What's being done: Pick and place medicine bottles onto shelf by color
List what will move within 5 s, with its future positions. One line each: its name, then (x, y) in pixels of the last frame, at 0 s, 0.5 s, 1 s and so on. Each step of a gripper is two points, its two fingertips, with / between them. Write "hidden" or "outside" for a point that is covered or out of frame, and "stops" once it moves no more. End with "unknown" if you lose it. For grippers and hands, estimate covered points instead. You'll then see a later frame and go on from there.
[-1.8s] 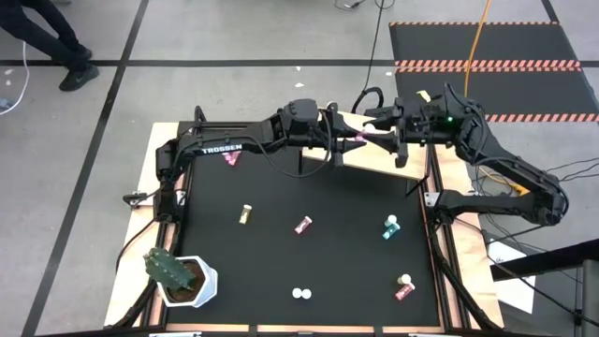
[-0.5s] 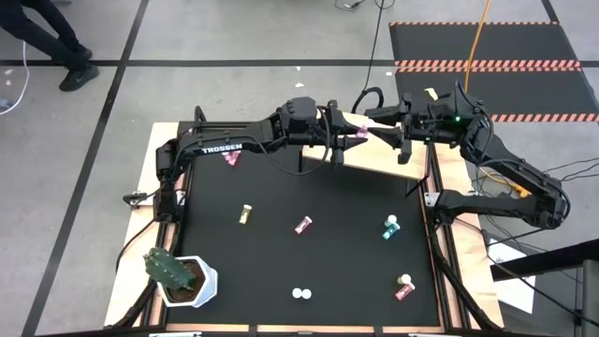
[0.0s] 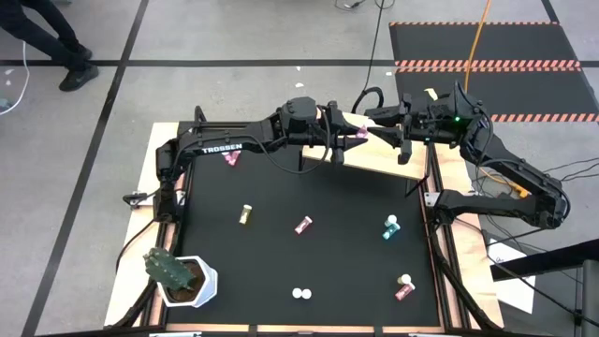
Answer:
pink medicine bottle with white cap: (365, 128) (367, 116) (355, 113) stops
robot's left gripper: (366, 133)/(367, 140) (344, 130)/(351, 144) (301, 84)/(312, 101) (290, 83)/(302, 99) (291, 83)/(302, 99) (283, 85)/(295, 100) (246, 92)/(262, 101) (278, 146)/(293, 155) (290, 195)/(303, 205) (293, 216)/(298, 234) (273, 233)/(272, 253)
robot's right gripper: (369, 127)/(369, 121) (369, 112)/(371, 106) (346, 110)/(349, 105) (351, 113)/(355, 108) (351, 114)/(356, 109) (354, 112)/(362, 105) (371, 141)/(377, 133) (374, 191)/(376, 183) (361, 231)/(363, 221) (344, 252)/(346, 242) (327, 290)/(326, 277)

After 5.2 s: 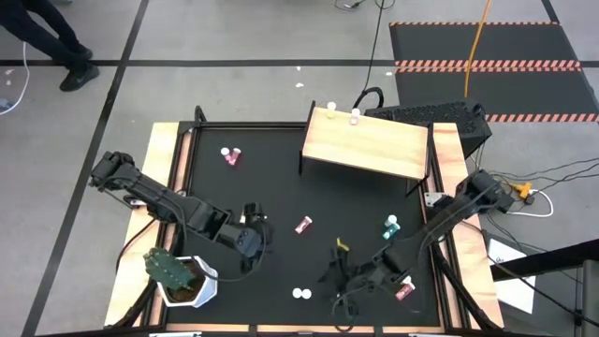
robot's left gripper: (273, 231)/(272, 251) (271, 235)/(273, 255) (292, 244)/(290, 267) (311, 279)/(306, 302) (318, 272)/(315, 293) (321, 283)/(319, 303) (309, 283)/(308, 303) (310, 283)/(309, 301) (310, 287)/(308, 300) (309, 290)/(308, 297) (315, 281)/(314, 289)
robot's right gripper: (320, 299)/(317, 283) (305, 301)/(301, 281) (322, 292)/(320, 272) (329, 290)/(329, 272) (331, 283)/(332, 266) (336, 264)/(342, 250) stops

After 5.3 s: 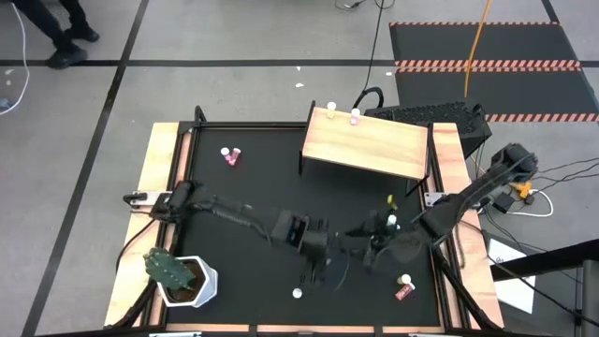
blue medicine bottle with white cap: hidden hidden hidden (335, 166) (337, 166) (341, 161) (345, 154) (349, 148) (350, 147) (349, 147) (344, 148)
robot's left gripper: (329, 253)/(327, 262) (337, 185)/(337, 193) (334, 160)/(335, 166) (337, 157)/(339, 162) (339, 156)/(342, 161) (339, 133)/(343, 143) (347, 145)/(348, 164) (350, 137)/(353, 156) (351, 144)/(353, 151) (352, 144)/(353, 150) (347, 141)/(348, 147)
robot's right gripper: (343, 249)/(345, 233) (361, 190)/(365, 177) (341, 174)/(345, 163) (335, 178)/(336, 167) (334, 171)/(335, 167) (338, 157)/(338, 152) (343, 151)/(342, 145) (343, 153)/(342, 147) (343, 155)/(342, 149) (342, 160)/(341, 152) (349, 166)/(351, 153)

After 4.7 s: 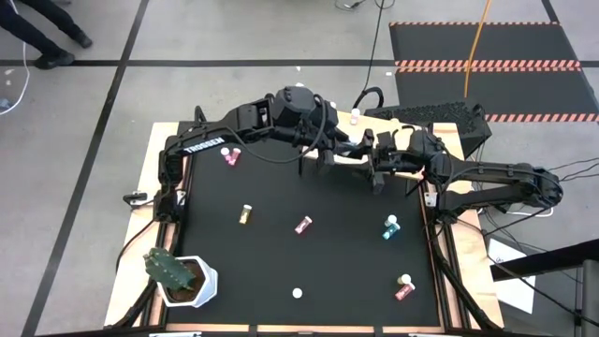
blue medicine bottle with white cap: (348, 147) (341, 149) (344, 159) (344, 162) (350, 160) (357, 146) (364, 137) (370, 129) (375, 122) stops
robot's left gripper: (352, 141)/(353, 148) (346, 143)/(347, 150) (352, 155)/(353, 162) (353, 158)/(354, 165) (353, 157)/(354, 164) (348, 150)/(351, 162) (316, 134)/(323, 151) (307, 120)/(315, 136) (306, 117)/(315, 133) (305, 115)/(314, 131) (281, 104)/(293, 119)
robot's right gripper: (339, 165)/(338, 153) (371, 144)/(374, 131) (357, 158)/(357, 142) (353, 163)/(353, 149) (353, 160)/(353, 152) (357, 147)/(359, 140) (370, 120)/(374, 114) (372, 116)/(376, 111) (371, 119)/(375, 114) (371, 120)/(376, 114) (380, 116)/(388, 107)

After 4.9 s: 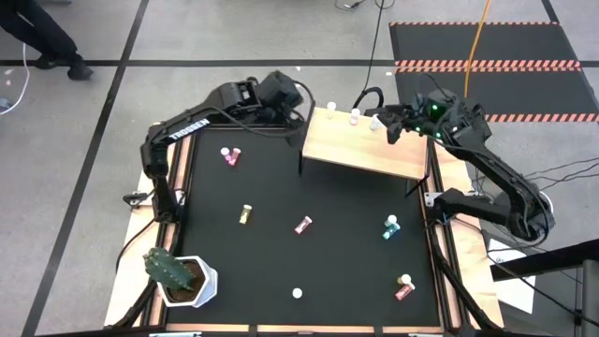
robot's left gripper: (291, 108)/(301, 123) (262, 128)/(275, 138) (256, 161)/(268, 171) (249, 161)/(259, 173) (246, 164)/(258, 173) (240, 181)/(255, 186) (235, 206)/(249, 213) (232, 220)/(246, 228) (254, 211)/(268, 219) (232, 145)/(248, 152) (278, 156)/(288, 163)
robot's right gripper: (378, 115)/(386, 106) (384, 128)/(389, 118) (375, 142)/(380, 135) (361, 153)/(366, 146) (364, 175)/(368, 171) (381, 183)/(384, 179) (378, 216)/(380, 212) (380, 234)/(380, 230) (376, 222)/(374, 219) (383, 193)/(381, 190) (385, 202)/(387, 199)

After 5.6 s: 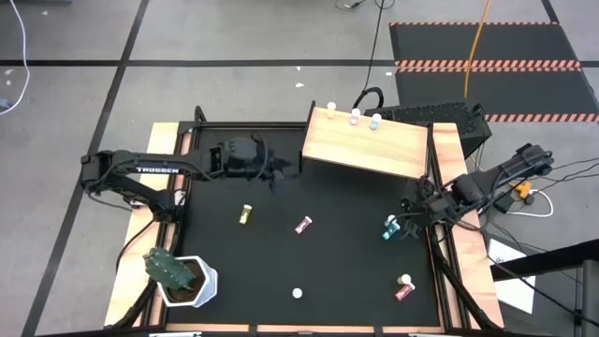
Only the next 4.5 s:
robot's left gripper: (293, 165)/(300, 175) (280, 155)/(291, 161) (229, 148)/(244, 148) (225, 148)/(241, 148) (244, 169)/(259, 171) (290, 193)/(299, 204) (327, 227)/(333, 241) (362, 241)/(368, 259) (313, 214)/(326, 225) (293, 214)/(305, 225)
robot's right gripper: (397, 215)/(400, 207) (392, 217)/(397, 207) (388, 218)/(393, 209) (383, 220)/(387, 211) (386, 227)/(390, 218) (383, 233)/(386, 225) (399, 271)/(398, 260) (426, 293)/(424, 284) (422, 290)/(422, 281) (421, 285)/(421, 275)

